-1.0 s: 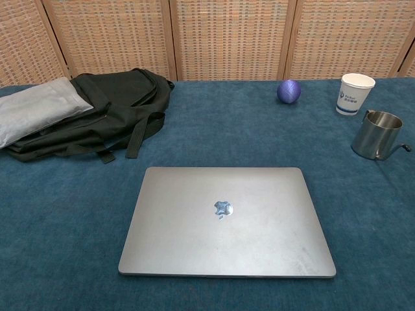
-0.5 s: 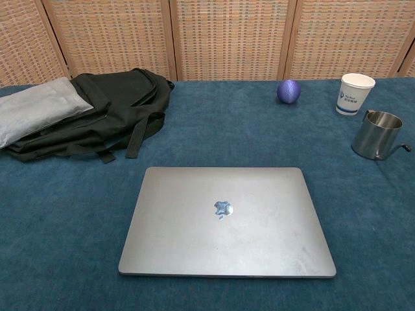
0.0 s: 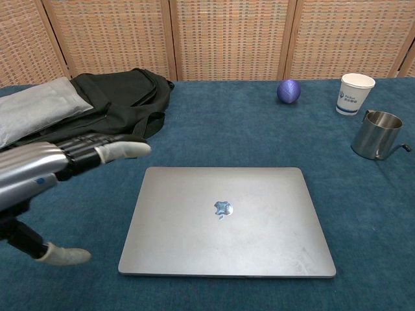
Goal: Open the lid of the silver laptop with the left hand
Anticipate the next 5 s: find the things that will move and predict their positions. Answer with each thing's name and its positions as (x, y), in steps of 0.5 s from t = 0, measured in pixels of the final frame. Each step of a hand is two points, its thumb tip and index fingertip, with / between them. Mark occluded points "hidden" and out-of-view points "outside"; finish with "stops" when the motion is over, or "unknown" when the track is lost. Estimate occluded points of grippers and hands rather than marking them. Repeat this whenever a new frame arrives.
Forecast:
silver laptop: (226, 222) (226, 222) (226, 222) (227, 217) (230, 206) (232, 186) (229, 176) (229, 176) (229, 176) (228, 176) (227, 171)
left robot hand: (89, 257)/(149, 150) (191, 288)/(254, 200) (215, 286)/(276, 204) (223, 273)/(280, 196) (228, 250)/(279, 185) (230, 198)/(277, 138) (228, 162)/(267, 105) (230, 153)/(267, 96) (228, 149)/(264, 91) (220, 143)/(254, 86) (211, 132)/(243, 76)
right robot hand: outside outside outside outside outside outside outside (388, 215)/(333, 206) (341, 210)/(293, 207) (326, 219)/(285, 220) (325, 220)/(285, 222)

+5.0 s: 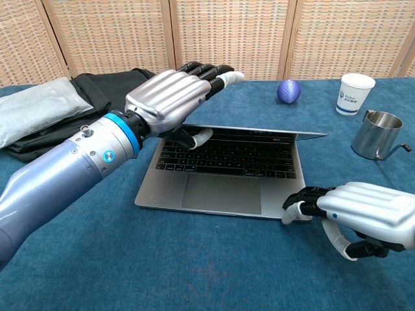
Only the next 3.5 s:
silver laptop: (227, 171) (228, 150) (228, 136) (228, 132) stops
left robot hand: (211, 132)/(243, 76) (189, 101)/(214, 46) (178, 75)/(200, 21) (176, 66)/(199, 16) (179, 62)/(201, 16) (178, 57)/(198, 11) (185, 46)/(205, 2) (138, 10)/(156, 0)
right robot hand: (325, 220)/(285, 222) (327, 220)/(286, 221) (326, 220)/(286, 222) (326, 217)/(285, 219) (332, 211)/(291, 214) (336, 211)/(295, 214) (338, 189)/(295, 190) (377, 147)/(342, 107)

